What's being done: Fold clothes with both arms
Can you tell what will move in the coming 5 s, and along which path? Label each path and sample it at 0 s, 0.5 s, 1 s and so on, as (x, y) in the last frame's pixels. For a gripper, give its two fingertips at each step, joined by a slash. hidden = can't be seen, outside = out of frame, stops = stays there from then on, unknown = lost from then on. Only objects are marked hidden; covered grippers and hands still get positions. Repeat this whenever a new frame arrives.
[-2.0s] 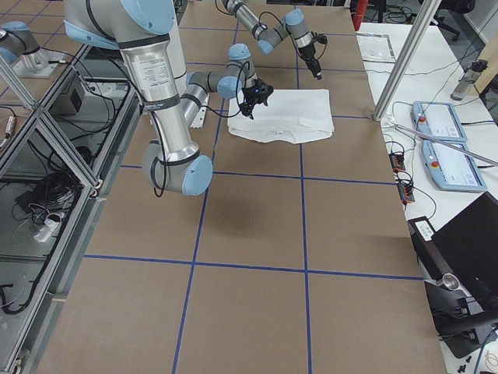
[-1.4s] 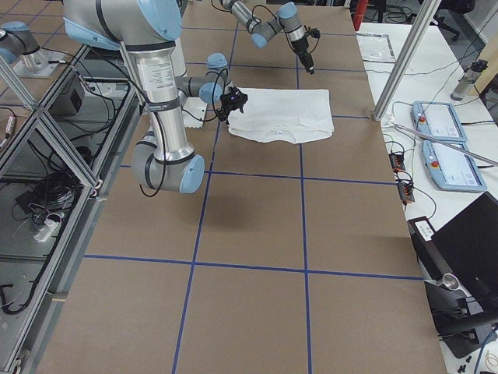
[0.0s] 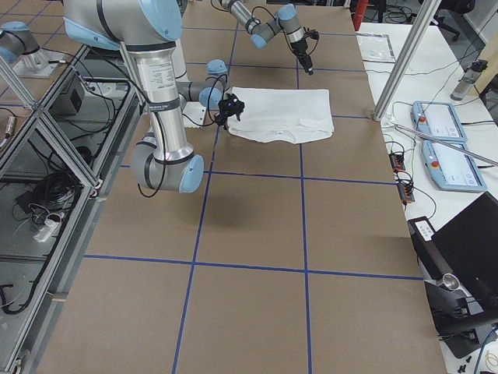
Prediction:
white garment: (281, 115) (280, 115) (278, 115) (277, 116) (276, 116) (275, 117) (275, 117) (274, 117) (270, 116) stops
robot's left gripper: (308, 73)/(311, 75) (307, 73)/(311, 75) (307, 72)/(310, 74) (288, 75)/(292, 77) (248, 81)/(252, 83) (229, 86)/(233, 90) (226, 87)/(230, 91) (226, 89)/(228, 91) (227, 87)/(227, 87) (221, 75)/(221, 75) (241, 70)/(241, 70)
robot's right gripper: (238, 121)/(226, 129) (236, 124)/(229, 129) (231, 124)/(230, 124) (225, 120)/(224, 120) (224, 121)/(223, 121) (224, 120)/(223, 121) (224, 121)/(223, 121) (223, 120)/(223, 120) (221, 120)/(220, 120) (213, 114)/(212, 114) (236, 103)/(235, 103)

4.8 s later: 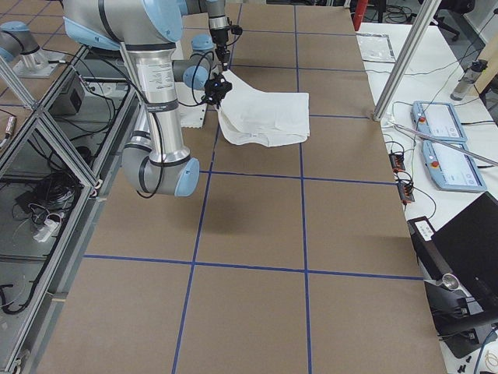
white garment: (262, 115) (271, 117) (279, 118) (282, 118) stops
robot's left gripper: (225, 72)/(225, 72) (263, 68)/(263, 68) (287, 76)/(287, 76) (307, 84)/(308, 85) (317, 76)/(320, 79) (308, 61)/(307, 64) (300, 33)/(296, 37) (297, 8)/(292, 13) outside/(284, 4) outside outside
robot's right gripper: (219, 108)/(218, 109) (257, 102)/(256, 102) (282, 110)/(281, 110) (305, 120)/(302, 122) (333, 131)/(325, 143) (329, 157)/(325, 175) (308, 198)/(308, 220) (287, 233)/(294, 258) (280, 238)/(288, 264) (281, 235)/(289, 260) (283, 230)/(291, 255)

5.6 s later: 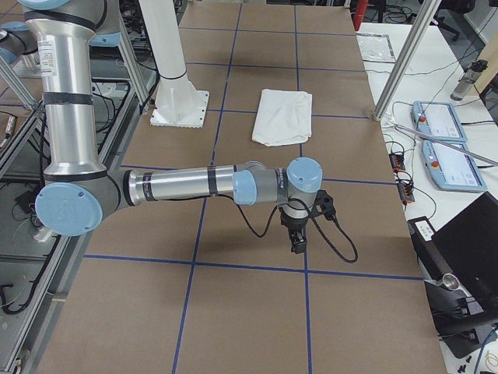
robot's right gripper: (285, 225)/(294, 249) (284, 226)/(293, 251) (283, 227)/(292, 252) (280, 227)/(288, 253) (280, 228)/(288, 255) (280, 232)/(287, 258) stops

